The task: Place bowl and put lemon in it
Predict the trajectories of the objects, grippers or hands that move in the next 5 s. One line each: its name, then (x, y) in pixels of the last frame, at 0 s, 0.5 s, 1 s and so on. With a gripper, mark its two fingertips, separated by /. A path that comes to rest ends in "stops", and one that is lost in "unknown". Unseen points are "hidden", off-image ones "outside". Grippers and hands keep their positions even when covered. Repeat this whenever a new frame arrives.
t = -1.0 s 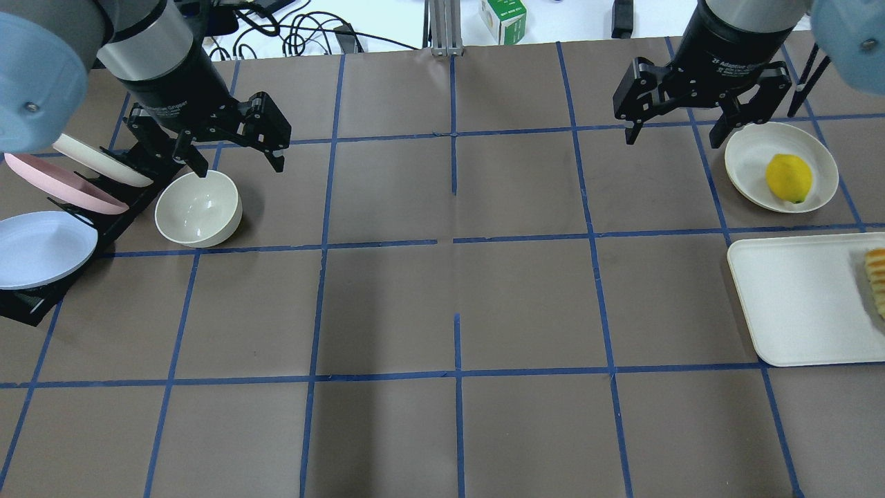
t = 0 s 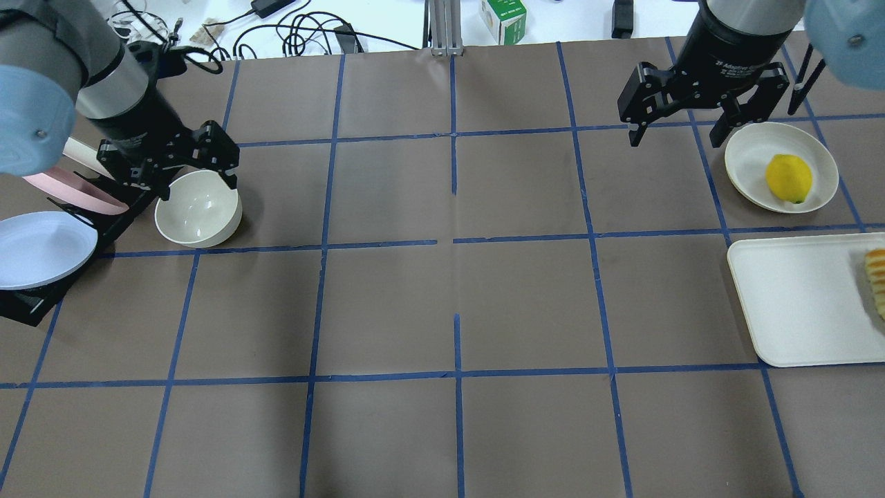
white bowl: (198, 209) (198, 209) (198, 209) (200, 208) (205, 208) (218, 204) (316, 193) (408, 192) (435, 209) (443, 220) (442, 220)
yellow lemon: (788, 177) (788, 177) (788, 177) (788, 177) (788, 177) (788, 177) (792, 178) (804, 156) (761, 130) (691, 115) (618, 125)
robot's left gripper: (173, 194)/(235, 183) (145, 219)/(196, 212) (146, 215)/(193, 215) (154, 218)/(187, 219) (169, 217)/(181, 217) (179, 209)/(179, 209) (274, 201)/(274, 201) (372, 203)/(372, 203) (405, 226)/(405, 226) (387, 222)/(412, 214) (283, 172)/(337, 163)
robot's right gripper: (637, 142)/(711, 143) (720, 140)/(791, 138) (763, 137)/(824, 130) (776, 153)/(829, 148) (775, 167)/(823, 159) (777, 176)/(822, 169) (779, 175)/(810, 172) (791, 154)/(826, 152) (754, 120)/(793, 122) (671, 110)/(712, 112) (600, 121)/(641, 124)

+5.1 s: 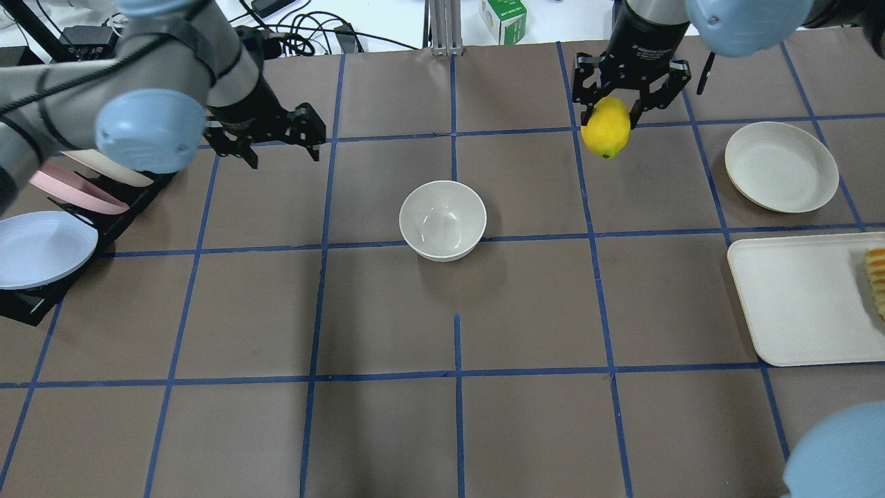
yellow lemon: (606, 127) (549, 143) (494, 162) (477, 177) (460, 192) (444, 207) (447, 221) stops
robot's left gripper: (260, 164)/(316, 156) (199, 144)/(265, 141) (201, 158)/(269, 153) stops
robot's right gripper: (588, 123)/(629, 126) (531, 139)/(571, 143) (476, 157)/(513, 164) (447, 176)/(482, 182) (432, 192)/(466, 197) (430, 201)/(463, 206) (433, 217)/(466, 221) (427, 206)/(475, 212) (475, 163)/(531, 172) (581, 133)/(643, 141) (612, 126)/(678, 134)

